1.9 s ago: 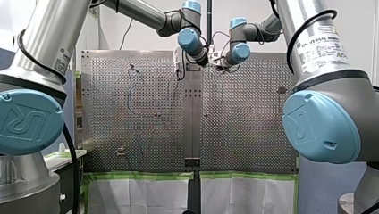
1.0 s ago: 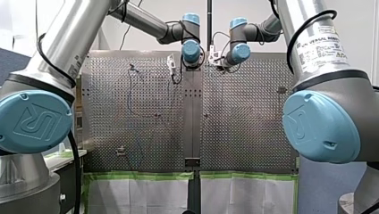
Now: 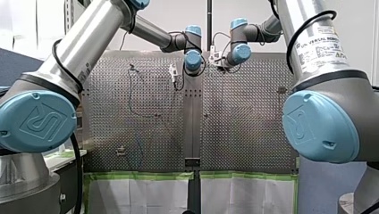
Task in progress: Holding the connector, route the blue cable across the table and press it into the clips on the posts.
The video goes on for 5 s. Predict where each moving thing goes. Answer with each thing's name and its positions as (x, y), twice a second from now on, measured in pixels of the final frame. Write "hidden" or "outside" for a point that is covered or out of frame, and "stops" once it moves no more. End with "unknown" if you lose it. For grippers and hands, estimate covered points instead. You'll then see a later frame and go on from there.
robot's left gripper: (194, 70) (194, 71) (194, 72) (191, 74) (195, 89) (194, 101) (194, 122) (199, 117) (199, 117) (197, 119) (194, 113)
robot's right gripper: (220, 67) (219, 67) (218, 67) (217, 74) (220, 88) (222, 95) (224, 102) (225, 112) (228, 114) (231, 113) (235, 112)

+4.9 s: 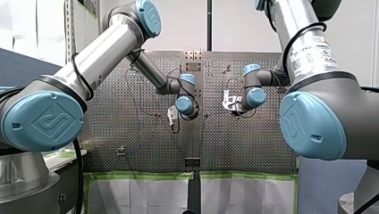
robot's left gripper: (195, 113) (194, 115) (199, 116) (208, 112) (219, 114) (223, 112) (222, 110) (223, 118) (225, 118) (223, 117) (221, 98)
robot's right gripper: (234, 112) (235, 112) (236, 111) (240, 111) (241, 111) (241, 110) (240, 109) (240, 109) (240, 109) (240, 105) (241, 86)

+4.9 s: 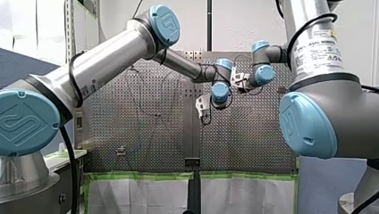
blue cable with connector: (156, 115) (159, 114) (161, 112) (163, 108) (163, 108) (164, 107) stops
robot's left gripper: (221, 104) (223, 86) (226, 78) (224, 69) (222, 69) (219, 72) (220, 73) (221, 75) (222, 76) (223, 62) (211, 49)
robot's right gripper: (240, 89) (244, 79) (246, 69) (246, 62) (246, 64) (248, 65) stops

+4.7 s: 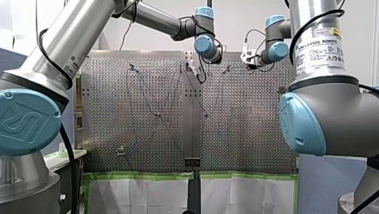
robot's left gripper: (218, 57) (210, 43) (211, 55) (211, 80) (207, 91) (202, 101) (190, 108) (176, 114) (169, 120) (163, 124) (163, 124)

